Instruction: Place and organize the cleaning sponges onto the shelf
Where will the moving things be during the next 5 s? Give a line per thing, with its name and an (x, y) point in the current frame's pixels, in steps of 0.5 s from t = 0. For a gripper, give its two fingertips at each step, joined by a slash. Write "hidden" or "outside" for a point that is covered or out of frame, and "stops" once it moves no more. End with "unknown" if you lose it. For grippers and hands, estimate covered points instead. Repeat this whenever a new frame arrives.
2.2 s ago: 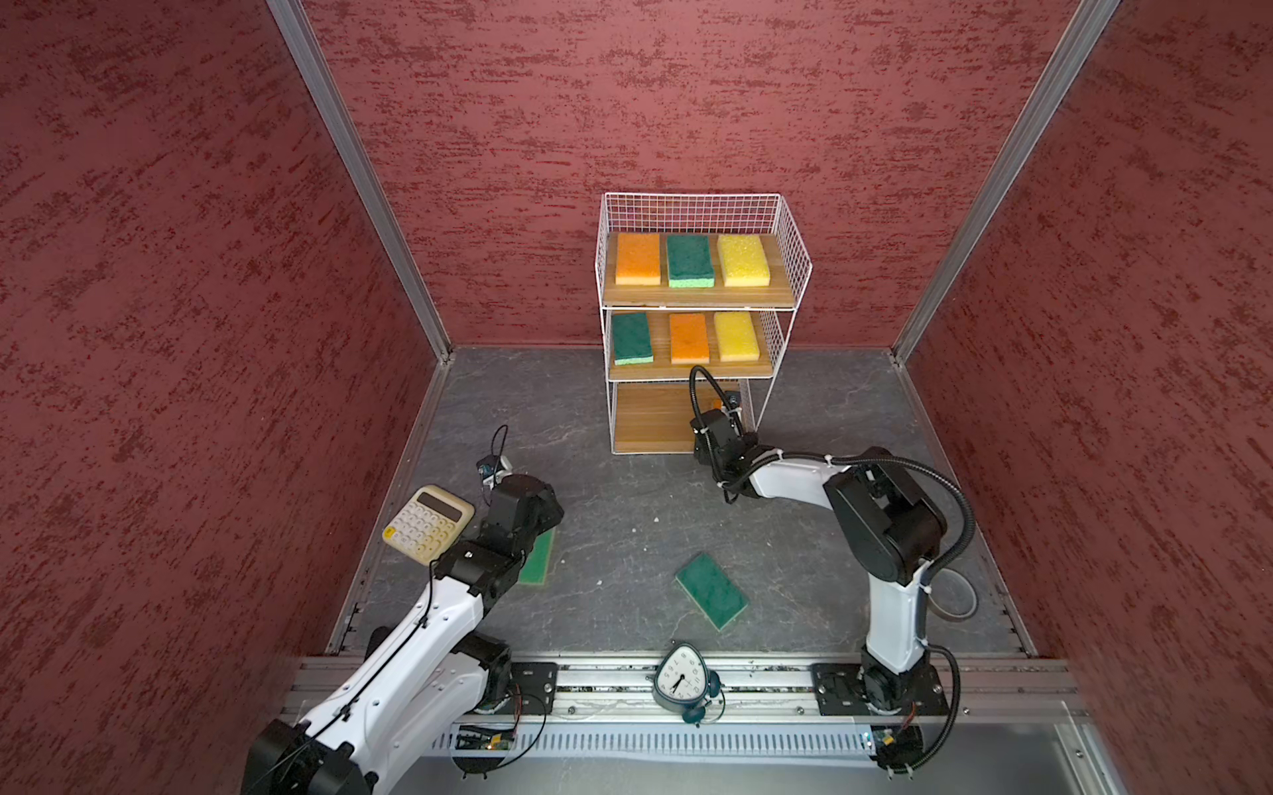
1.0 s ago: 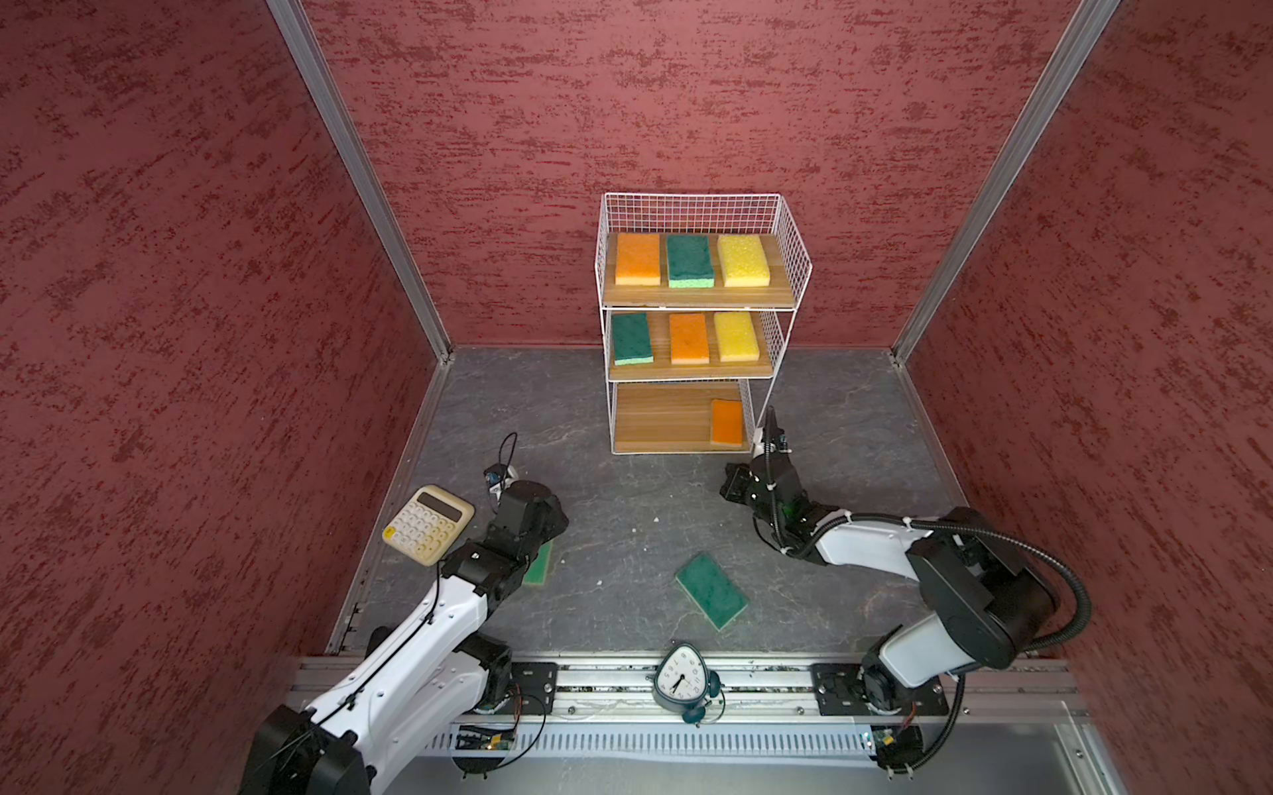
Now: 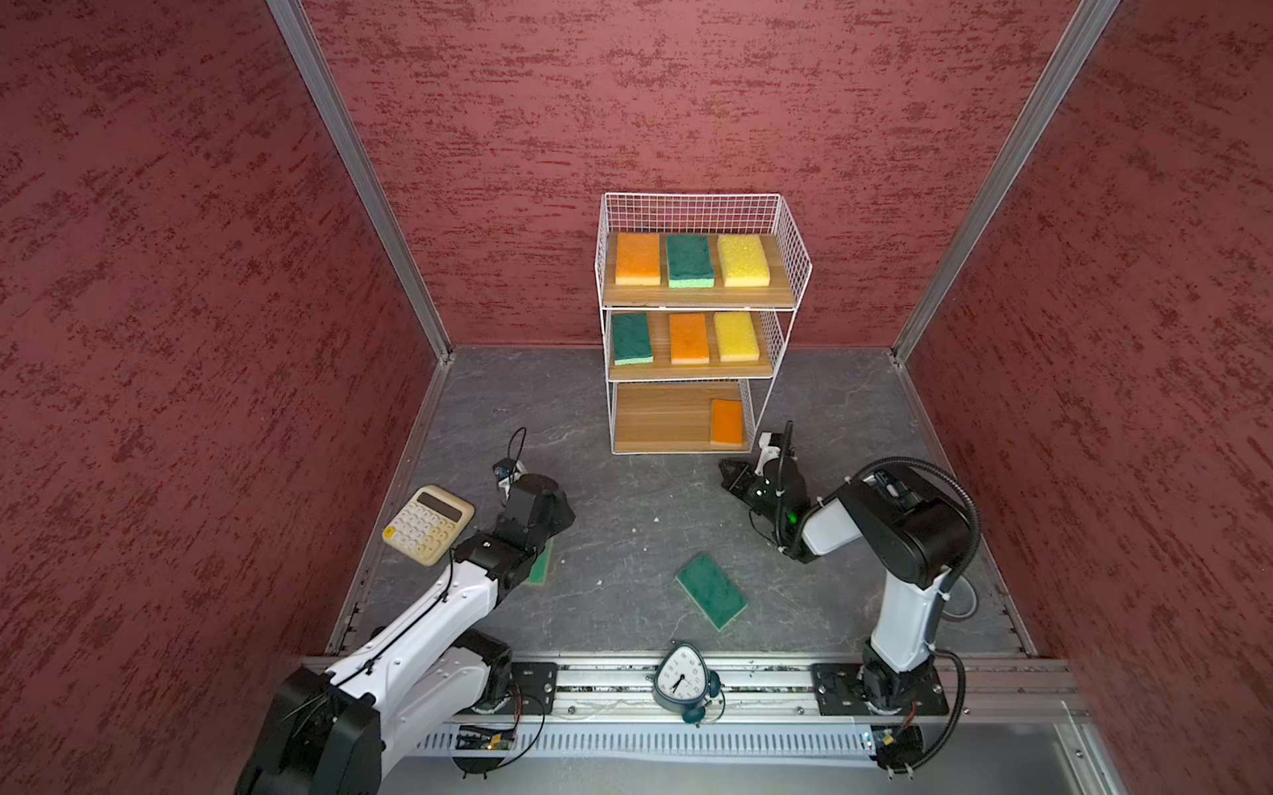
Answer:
dark green sponge: (710, 590) (710, 590) (710, 590) (710, 590) (710, 590) (710, 590) (710, 590) (710, 590) (708, 590) (702, 576) (693, 523)
robot's left gripper: (539, 509)/(564, 496) (543, 508)/(566, 494) (544, 506)/(567, 492) (545, 507)/(567, 492) (547, 509)/(569, 494) (547, 507)/(577, 492) (543, 519)/(578, 506) (542, 525)/(580, 513) (545, 525)/(583, 516) (540, 521)/(575, 511) (535, 521)/(568, 509)
robot's right gripper: (724, 461)/(724, 461) (732, 455)/(732, 455) (734, 445)/(734, 445) (733, 440)/(734, 441) (739, 444)/(739, 444) (730, 443)/(734, 447) (711, 461)/(741, 467) (703, 533)/(741, 525) (710, 582)/(742, 569) (704, 580)/(712, 576) (700, 512)/(707, 511)

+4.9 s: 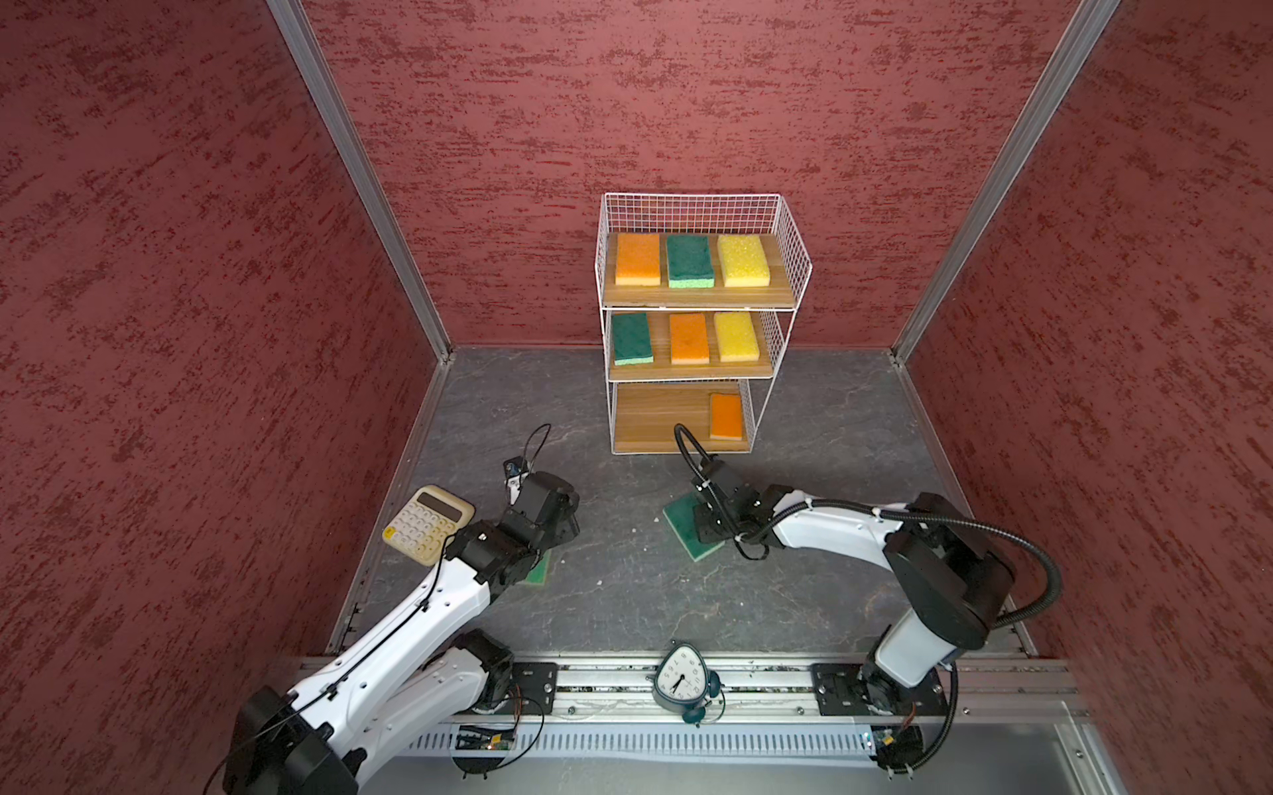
dark green sponge: (694, 525) (690, 517) (689, 518) (688, 519) (687, 516) (686, 511) (684, 463) (680, 429) (682, 416) stops
robot's right gripper: (702, 521)/(708, 520) (688, 509)/(726, 501) (678, 546)/(716, 525) (682, 549)/(720, 527) (678, 539)/(716, 522) (686, 533)/(713, 523) (675, 483)/(701, 481) (668, 450)/(694, 451) (676, 436)/(700, 439) (676, 425)/(700, 428) (672, 424)/(698, 427)

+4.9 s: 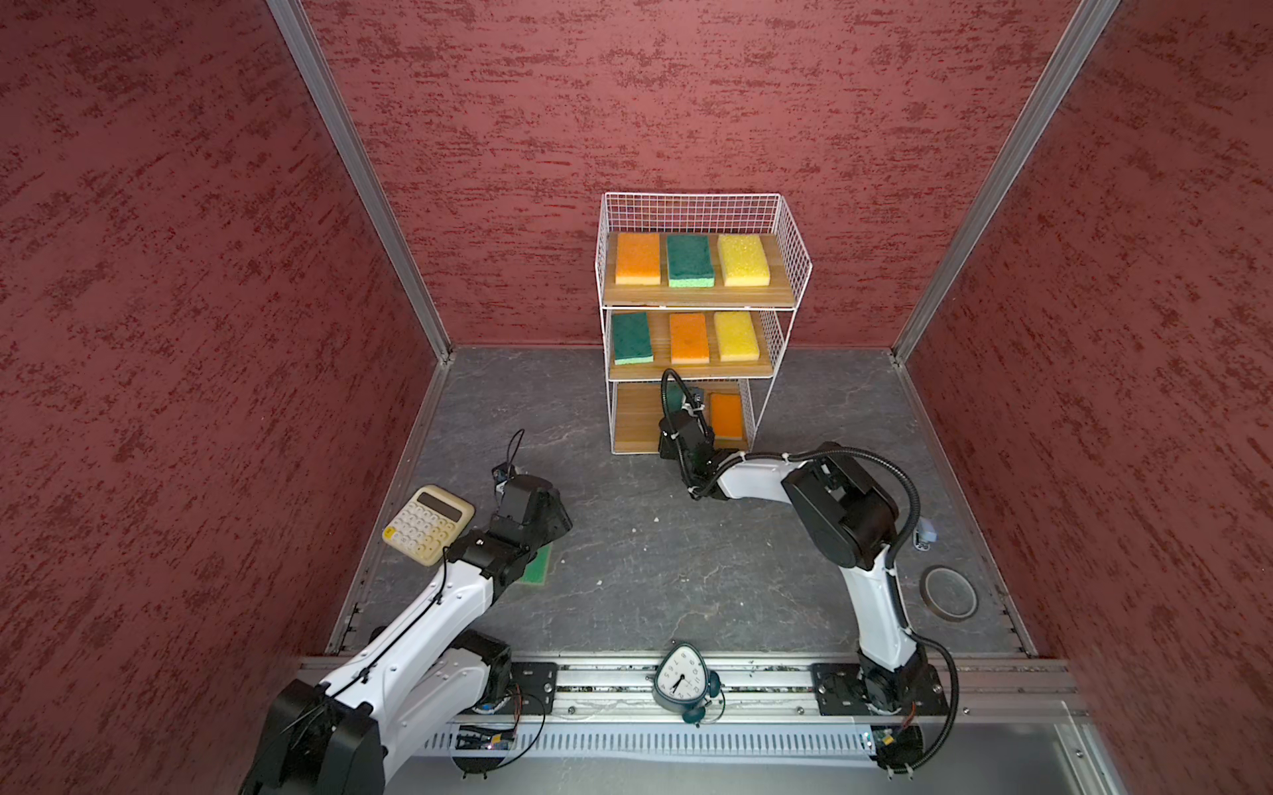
robot's right gripper: (672, 424)/(697, 427) (670, 423)/(700, 426) (672, 423)/(704, 426) (675, 423)/(711, 425) (693, 463)/(693, 463) (680, 465)/(680, 465) (680, 460)/(680, 460) (687, 448)/(687, 448) (683, 440)/(683, 441) (683, 439)/(683, 439) (685, 455)/(689, 458)

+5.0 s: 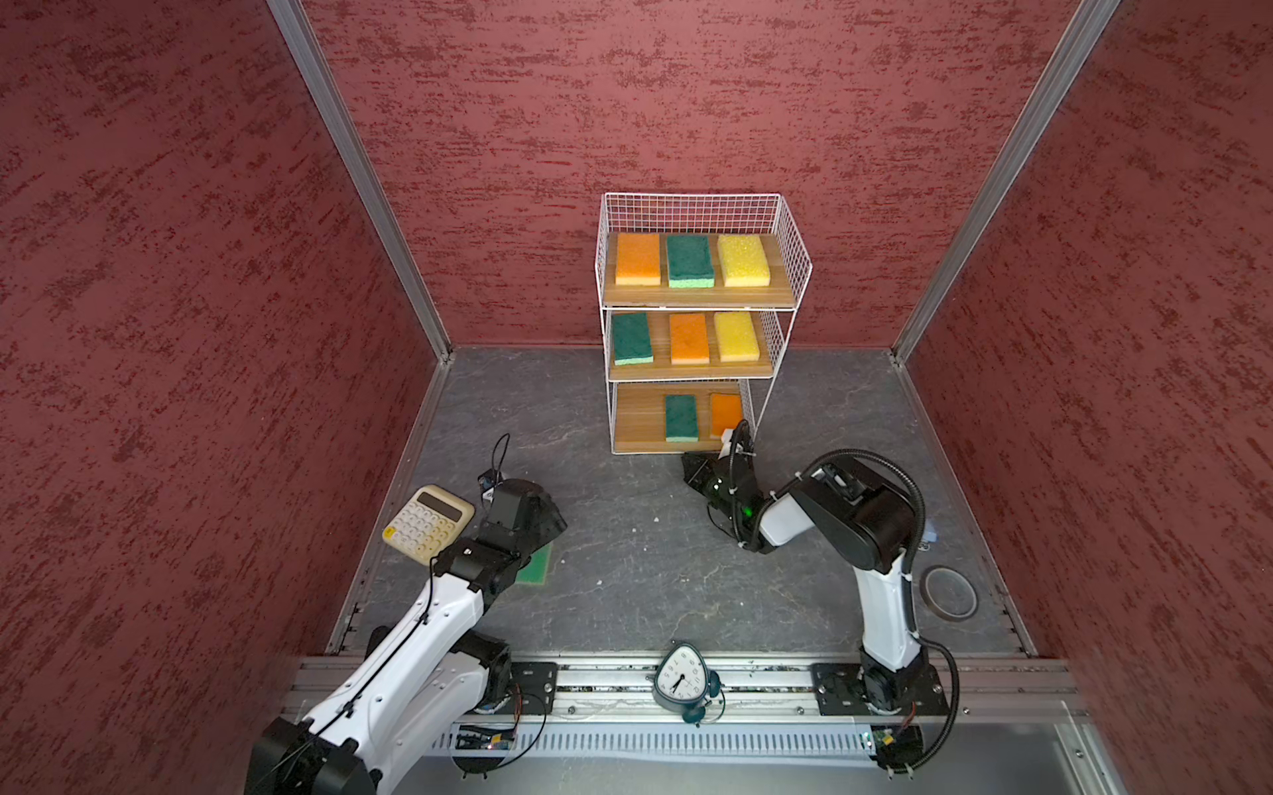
light green sponge: (531, 553) (531, 553) (531, 553) (537, 552) (555, 541) (576, 526) (599, 523) (633, 521) hidden hidden hidden
robot's left gripper: (524, 529)/(555, 509) (499, 549)/(532, 522) (487, 560)/(515, 528) (513, 555)/(540, 527) (546, 551)/(577, 529) (560, 535)/(590, 518) (575, 532)/(606, 528) (629, 519)/(660, 533) (620, 514)/(663, 535) (617, 527)/(662, 540) (623, 531)/(654, 536)
robot's right gripper: (685, 455)/(689, 457) (672, 446)/(690, 449) (694, 456)/(723, 457) (700, 456)/(728, 458) (712, 463)/(742, 463) (721, 461)/(752, 461) (728, 459)/(760, 459) (742, 466)/(775, 468) (742, 468)/(775, 470) stops

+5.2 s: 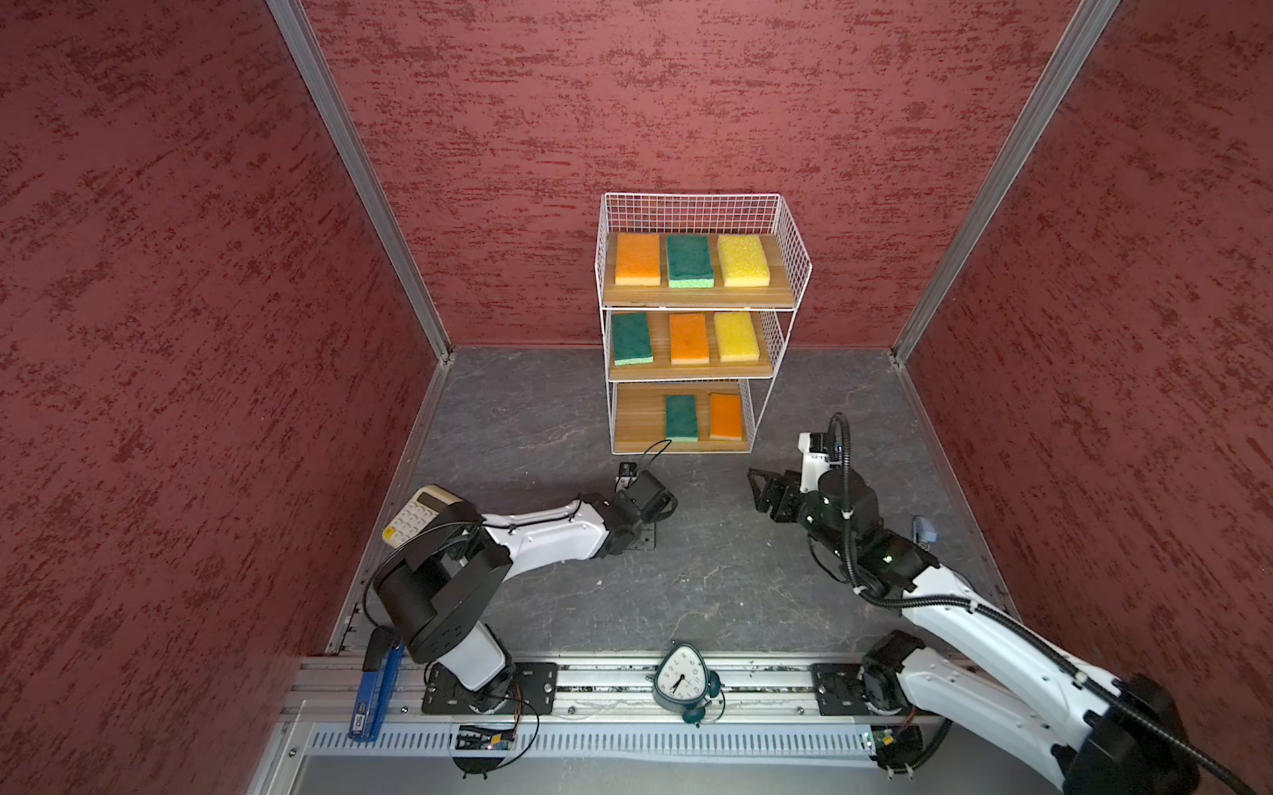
light green sponge: hidden (646, 443) (639, 417) (642, 410) (642, 411) (636, 420) stops
robot's left gripper: (619, 527)/(646, 528) (634, 469)/(662, 467) (627, 443)/(653, 440) (633, 429)/(659, 427) (633, 427)/(660, 425) (624, 431)/(656, 427) (621, 439)/(656, 436) (640, 451)/(651, 449) (644, 453)/(644, 453) stops

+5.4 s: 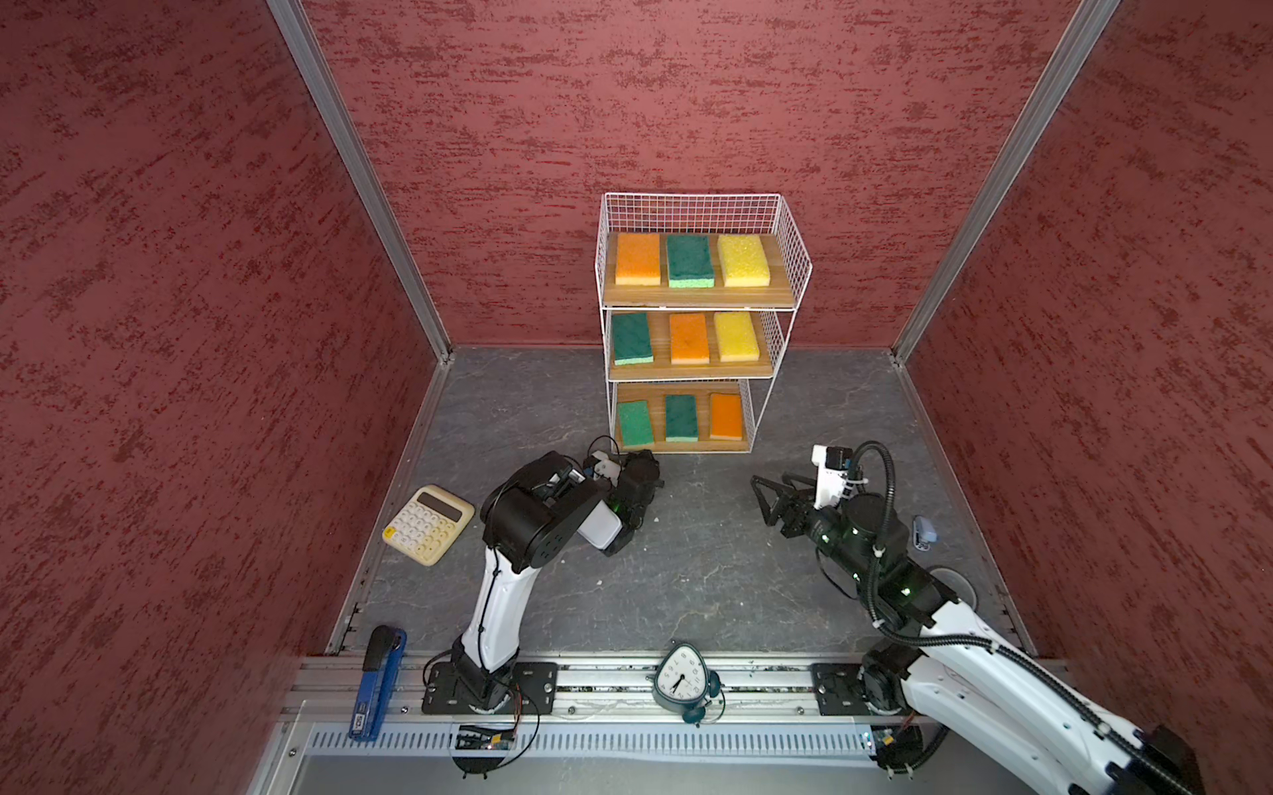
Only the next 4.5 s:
robot's left gripper: (649, 455)/(649, 453) (644, 451)/(644, 449) (640, 447)/(640, 446) (639, 443)/(639, 443) (638, 441)/(638, 440) (633, 450)/(633, 447) (625, 464)/(626, 460) (621, 476)/(622, 470) (598, 476)/(604, 468) (560, 460)/(571, 453)

